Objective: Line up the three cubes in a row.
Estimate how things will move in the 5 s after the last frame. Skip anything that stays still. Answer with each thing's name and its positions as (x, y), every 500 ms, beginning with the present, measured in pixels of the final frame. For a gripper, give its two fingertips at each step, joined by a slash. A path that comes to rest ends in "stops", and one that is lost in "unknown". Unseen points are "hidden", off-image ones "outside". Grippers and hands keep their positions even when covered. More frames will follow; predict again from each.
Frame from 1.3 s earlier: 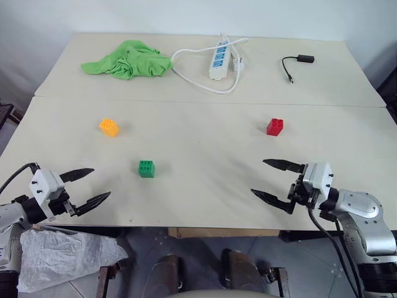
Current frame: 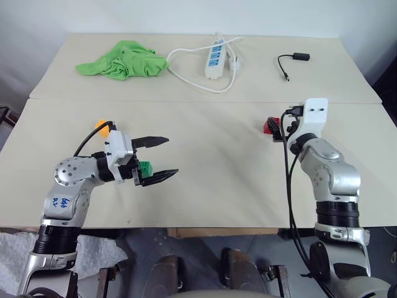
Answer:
red toy brick: (272, 125) (268, 123) (244, 135) (230, 152) (230, 158) (233, 158) stops
green toy brick: (144, 169) (143, 170) (142, 170) (142, 170) (141, 171) (145, 169) (144, 170) (147, 171) (177, 160) (201, 153) (202, 154)
yellow toy brick: (105, 128) (103, 129) (102, 129) (102, 129) (102, 130) (107, 128) (106, 128) (106, 128) (110, 126) (114, 125) (110, 126)
left gripper: (169, 140)/(179, 170) (167, 141)/(176, 171) (163, 142)/(173, 172) (157, 143)/(168, 173) (106, 145)/(126, 168) (49, 179)/(77, 187) (110, 166)/(125, 187) (139, 162)/(146, 180) (174, 152)/(178, 164) (200, 145)/(203, 159) (197, 133)/(200, 156)
right gripper: (287, 120)/(269, 118) (277, 119)/(264, 120) (247, 128)/(241, 138) (229, 142)/(228, 158) (243, 130)/(242, 155) (239, 144)/(237, 177) (251, 159)/(253, 192) (259, 169)/(262, 202) (273, 165)/(271, 196) (281, 161)/(275, 191) (275, 158)/(269, 188)

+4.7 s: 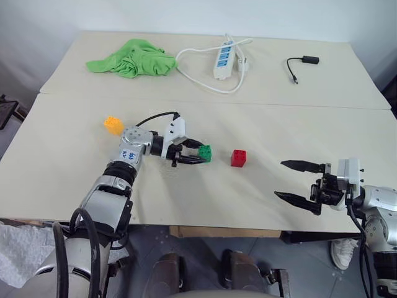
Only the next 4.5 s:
yellow toy brick: (114, 125) (109, 127) (110, 127) (112, 126) (108, 128) (133, 133) (166, 157) (165, 157) (164, 157) (161, 158)
left gripper: (205, 146)/(207, 161) (175, 134)/(182, 158) (88, 152)/(114, 165) (69, 141)/(98, 143) (95, 123)/(116, 126) (127, 129)/(136, 137) (164, 149)/(166, 163) (165, 147)/(166, 165) (150, 147)/(152, 171) (128, 153)/(132, 179)
right gripper: (280, 163)/(274, 192) (270, 154)/(263, 183) (255, 142)/(248, 172) (248, 151)/(244, 182) (244, 154)/(239, 184) (249, 156)/(244, 187) (262, 169)/(262, 200) (265, 171)/(263, 202) (267, 166)/(265, 198) (272, 160)/(269, 192)

